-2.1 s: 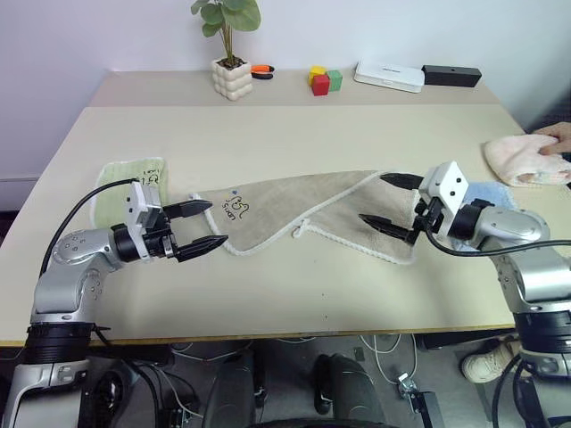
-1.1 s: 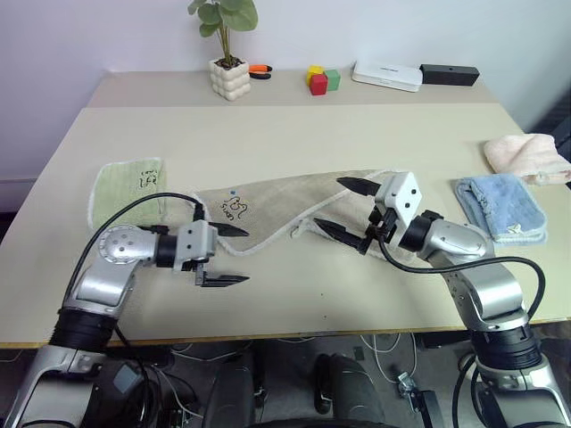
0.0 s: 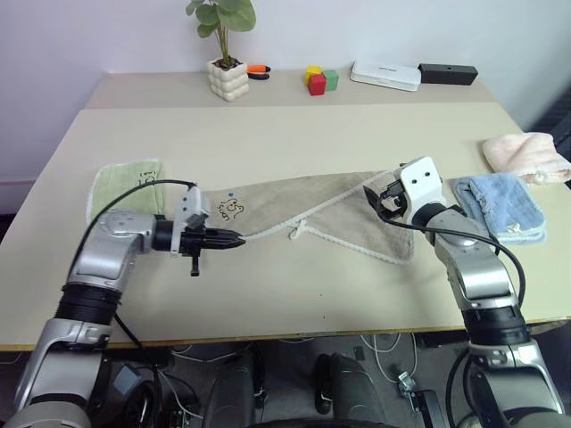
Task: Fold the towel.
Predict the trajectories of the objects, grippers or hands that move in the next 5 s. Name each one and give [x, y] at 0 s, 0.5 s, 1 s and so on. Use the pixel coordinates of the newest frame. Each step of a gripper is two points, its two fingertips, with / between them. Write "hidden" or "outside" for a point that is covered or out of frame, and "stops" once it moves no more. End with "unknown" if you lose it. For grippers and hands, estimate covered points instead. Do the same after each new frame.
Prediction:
beige towel with white trim: [310, 211] [302, 212] [299, 215] [296, 217] [287, 172] [278, 128] [283, 184] [290, 211] [291, 221] [294, 228] [298, 236]
folded blue towel: [500, 208] [498, 206] [495, 203] [493, 202] [492, 201] [491, 200] [491, 199] [496, 204] stops
left gripper: [244, 237]/[246, 242] [232, 240]/[234, 245] [226, 247]/[228, 250] [221, 251]/[223, 255] [196, 182]/[198, 186] [170, 113]/[173, 116] [182, 194]/[183, 199] [183, 234]/[185, 238] [184, 241]/[186, 245] [183, 247]/[185, 251] [181, 258]/[183, 263]
right gripper: [395, 173]/[363, 186] [395, 177]/[372, 189] [387, 182]/[374, 194] [378, 188]/[377, 193] [382, 157]/[380, 162] [385, 126]/[383, 130] [387, 208]/[386, 213] [408, 248]/[407, 252] [408, 251]/[407, 266] [412, 257]/[411, 274] [421, 278]/[420, 286]

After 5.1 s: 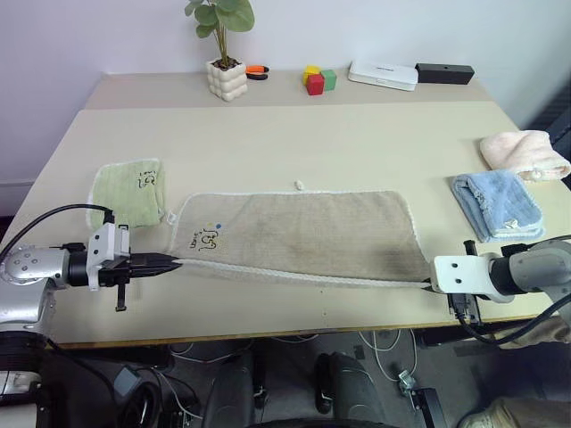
beige towel with white trim: [299, 237] [295, 223] [293, 215] stops
left gripper: [180, 260]/[183, 265] [189, 216]/[192, 220] [196, 189]/[199, 193] [196, 188]/[200, 191] [193, 169]/[202, 179] [201, 137]/[207, 138] [229, 161]/[232, 160] [206, 178]/[209, 177] [198, 164]/[221, 170] [223, 170]/[236, 197] [235, 185]/[242, 217]
right gripper: [423, 282]/[422, 288] [408, 232]/[407, 237] [393, 199]/[392, 204] [386, 195]/[385, 199] [388, 182]/[386, 193] [370, 174]/[367, 178] [344, 184]/[340, 185] [379, 188]/[376, 189] [402, 182]/[376, 182] [401, 211]/[397, 220] [399, 210]/[410, 234]

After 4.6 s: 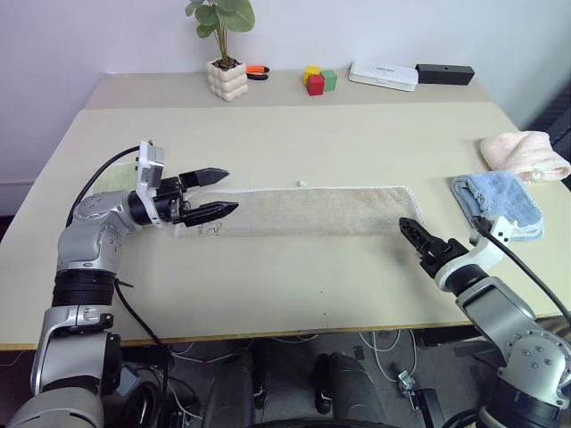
beige towel with white trim: [298, 212] [295, 211] [304, 211] [317, 213] [287, 211] [278, 213] [277, 214] [275, 215] [273, 216] [275, 216] [278, 217]
left gripper: [229, 173]/[239, 204] [236, 188]/[243, 220] [228, 188]/[237, 220] [226, 185]/[235, 217] [219, 185]/[229, 218] [216, 188]/[227, 220] [217, 187]/[229, 219] [225, 194]/[236, 227] [227, 208]/[240, 233] [223, 220]/[225, 234] [213, 222]/[209, 240]
right gripper: [400, 218]/[402, 229] [399, 208]/[411, 235] [411, 212]/[414, 222] [411, 196]/[413, 202] [323, 205]/[322, 210] [295, 212]/[285, 228] [313, 172]/[292, 189] [314, 197]/[307, 202] [316, 196]/[296, 211] [333, 180]/[313, 210] [340, 180]/[323, 217]

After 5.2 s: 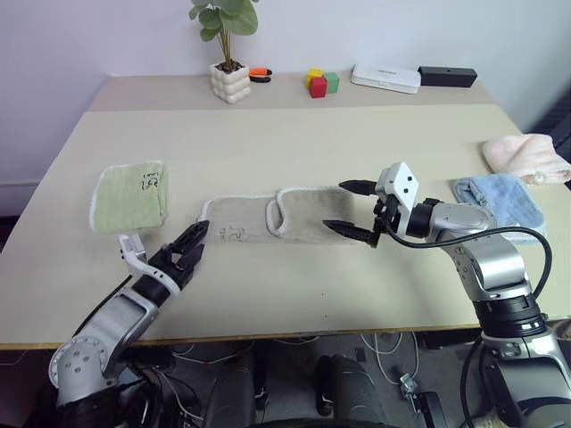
beige towel with white trim: [280, 217] [284, 215] [293, 213] [309, 211] [326, 212] [330, 215] [331, 216] [331, 216] [329, 216] stops
left gripper: [209, 220]/[203, 244] [212, 215]/[210, 225] [239, 200]/[238, 206] [294, 191]/[293, 195] [359, 215]/[357, 218] [372, 231]/[368, 235] [355, 189]/[351, 193] [340, 178]/[340, 181] [329, 180]/[330, 183] [315, 177]/[318, 178] [272, 164]/[287, 175]
right gripper: [338, 185]/[322, 221] [342, 178]/[323, 214] [356, 178]/[335, 211] [391, 179]/[366, 210] [433, 180]/[401, 210] [439, 173]/[403, 202] [419, 160]/[381, 177] [367, 163]/[357, 166] [354, 177]/[350, 177] [357, 186]/[352, 186] [398, 182]/[370, 191]

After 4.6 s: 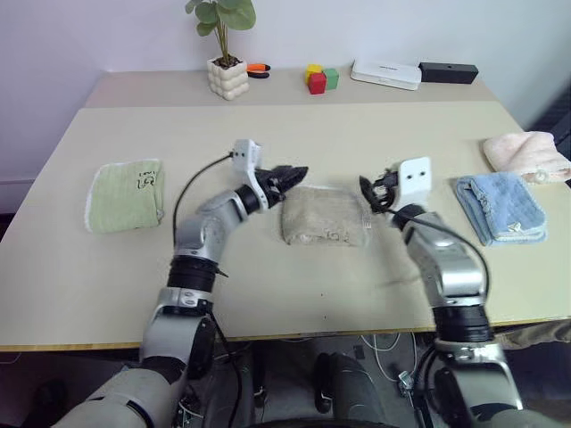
beige towel with white trim: [325, 216] [325, 216] [325, 216] [324, 216] [326, 210] [349, 185] [399, 164] [524, 164] [510, 187] stops
left gripper: [293, 167]/[309, 168] [266, 164]/[281, 177] [244, 165]/[257, 191] [241, 180]/[247, 215] [242, 179]/[251, 215] [252, 176]/[261, 209] [266, 174]/[275, 206] [292, 177]/[296, 213] [292, 185]/[296, 222] [290, 180]/[295, 217] [288, 175]/[294, 211]
right gripper: [387, 170]/[360, 177] [400, 185]/[372, 194] [400, 199]/[378, 210] [352, 209]/[357, 218] [341, 206]/[346, 215] [363, 183]/[367, 190] [413, 164]/[416, 171] [540, 169]/[539, 177] [519, 195]/[517, 204] [514, 174]/[496, 184] [508, 152]/[475, 165]

